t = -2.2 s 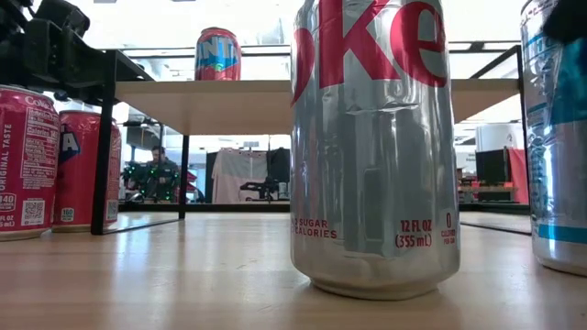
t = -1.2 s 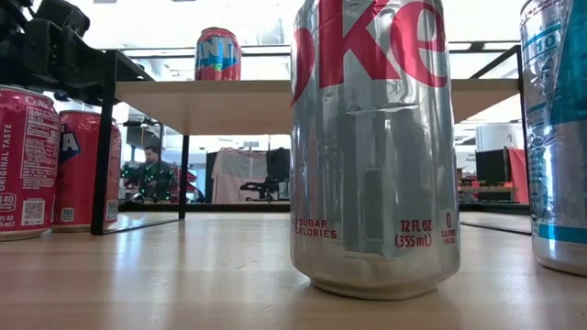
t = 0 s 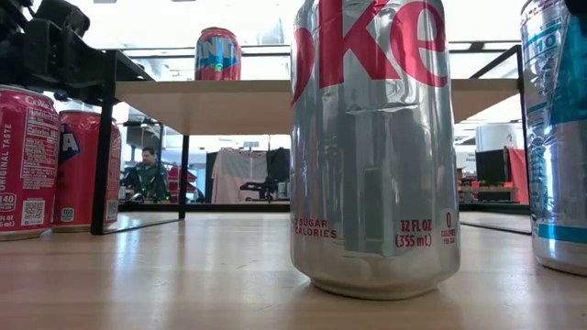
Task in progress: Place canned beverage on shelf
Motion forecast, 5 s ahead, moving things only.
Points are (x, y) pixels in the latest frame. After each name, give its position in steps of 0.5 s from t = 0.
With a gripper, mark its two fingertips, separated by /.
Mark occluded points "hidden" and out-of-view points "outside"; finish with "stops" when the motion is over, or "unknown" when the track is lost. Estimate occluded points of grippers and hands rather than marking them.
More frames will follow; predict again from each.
blue and silver Red Bull can: (567, 134) (569, 102) (571, 70) (565, 22) (522, 2) (475, 5) (435, 7) (424, 5) (417, 6) hidden hidden
robot's right gripper: outside/(571, 44) (511, 31)/(558, 72) (534, 16)/(573, 50) outside outside outside outside outside/(428, 1) outside/(418, 18) outside/(421, 21) outside/(425, 22)

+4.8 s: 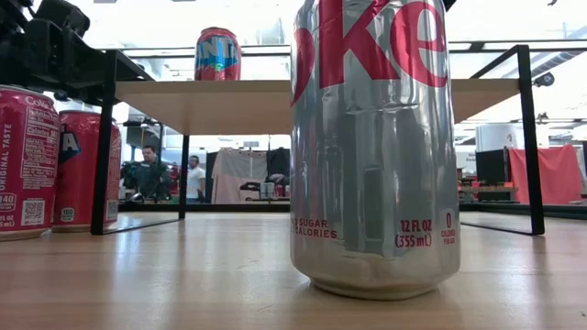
robot's right gripper: outside/(427, 20) (400, 23)/(436, 39) (410, 25)/(450, 42) (398, 9)/(436, 32) (397, 20)/(435, 42) (399, 24)/(427, 40) (400, 25)/(427, 40) (385, 11)/(429, 39) (373, 23)/(422, 48) (377, 35)/(419, 55) (385, 40)/(414, 53)

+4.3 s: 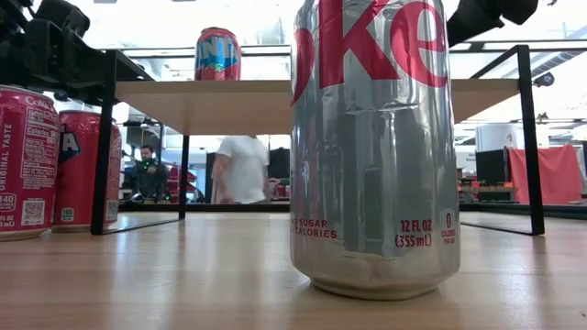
robot's right gripper: (374, 31)/(422, 54) (384, 39)/(414, 53) (386, 41)/(417, 55) (394, 46)/(425, 57) (401, 50)/(433, 61) (403, 48)/(435, 60) (395, 41)/(445, 61) (422, 32)/(484, 52) outside outside outside

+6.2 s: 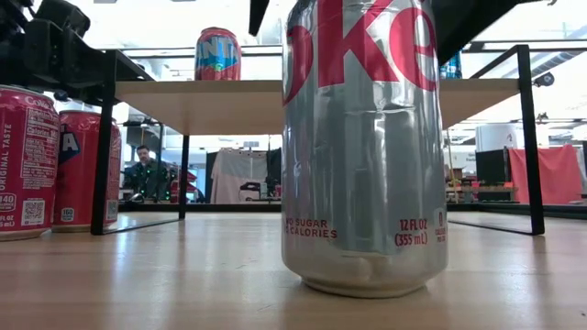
silver Diet Coke can: (362, 140) (369, 139) (375, 138) (382, 138) (389, 136) (370, 136) (365, 137) (371, 137) (376, 138) stops
robot's right gripper: outside/(365, 69) (259, 31)/(378, 94) (273, 44)/(364, 92) (277, 16)/(352, 79) outside/(343, 71) outside/(345, 69) outside/(417, 56) outside/(400, 88) (255, 44)/(368, 109) (264, 24)/(380, 100) (256, 7)/(369, 89)

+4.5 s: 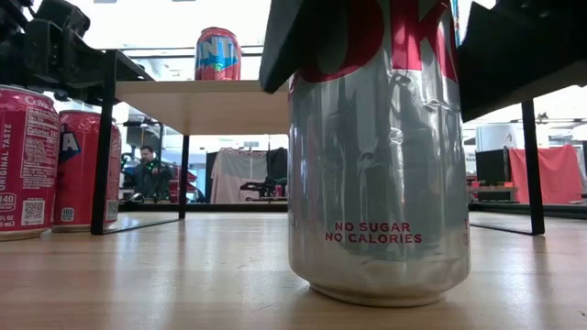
silver Diet Coke can: (376, 138) (376, 138) (378, 138) (386, 77) (395, 17) (356, 5) (316, 16) (305, 26) (302, 30) stops
robot's right gripper: (264, 24)/(380, 100) (256, 7)/(369, 89) (259, 61)/(356, 118) (271, 58)/(354, 110) outside outside outside/(329, 17) (282, 21)/(326, 40) (278, 28)/(325, 46) (278, 17)/(326, 39) (278, 29)/(324, 47)

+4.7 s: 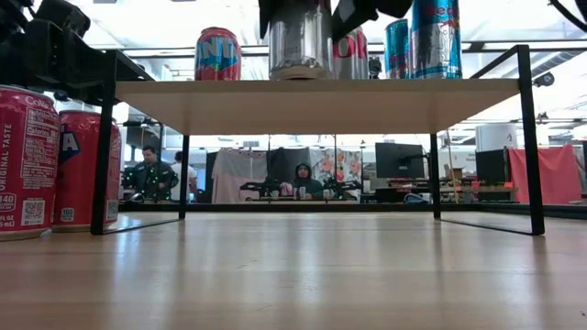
robot's right gripper: (278, 26)/(325, 45) (276, 25)/(326, 45) (272, 15)/(331, 42) (277, 33)/(338, 60) (281, 44)/(343, 70) outside/(373, 17) (323, 2)/(410, 60) outside/(375, 47) outside/(351, 43) outside/(328, 27) outside

